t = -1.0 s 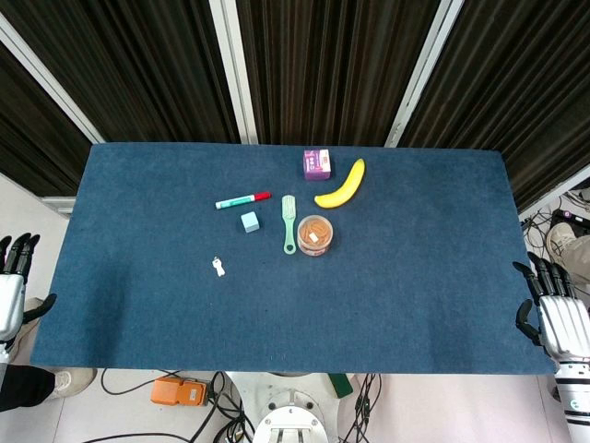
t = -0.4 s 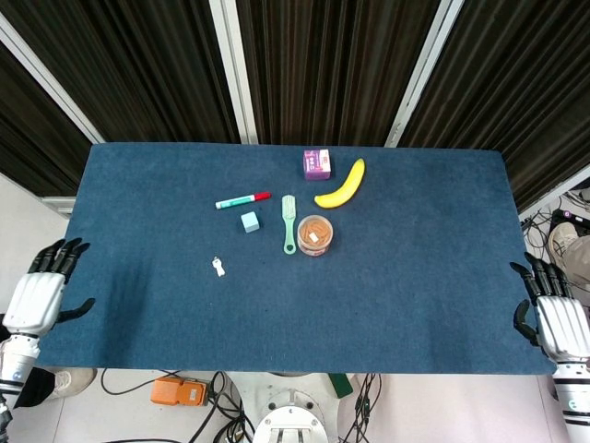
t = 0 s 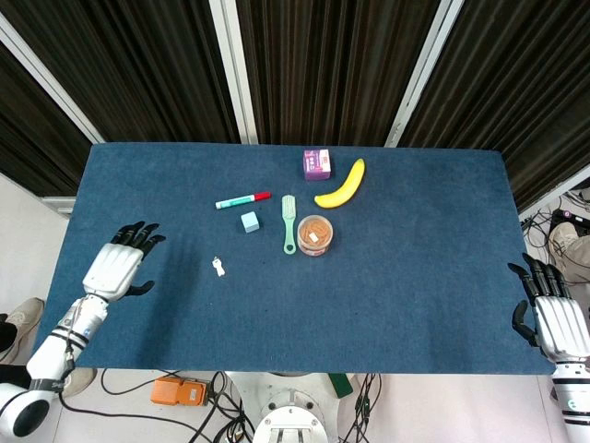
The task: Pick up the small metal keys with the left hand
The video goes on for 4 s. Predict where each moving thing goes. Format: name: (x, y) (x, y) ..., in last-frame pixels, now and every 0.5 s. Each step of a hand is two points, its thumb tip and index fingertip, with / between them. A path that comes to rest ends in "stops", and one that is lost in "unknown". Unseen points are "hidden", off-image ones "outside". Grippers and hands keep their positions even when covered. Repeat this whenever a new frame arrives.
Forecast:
small metal keys: (218, 267) (218, 267) (218, 267) (218, 267) (218, 267) (216, 266) (208, 263) (205, 252) (213, 243)
left robot hand: (152, 283)/(164, 238) (202, 275)/(214, 243) (210, 279)/(220, 252) (214, 281)/(222, 258) (216, 277)/(222, 260) (217, 271)/(219, 263) (211, 268)/(212, 260) (207, 258)/(209, 250) (217, 248)/(218, 241)

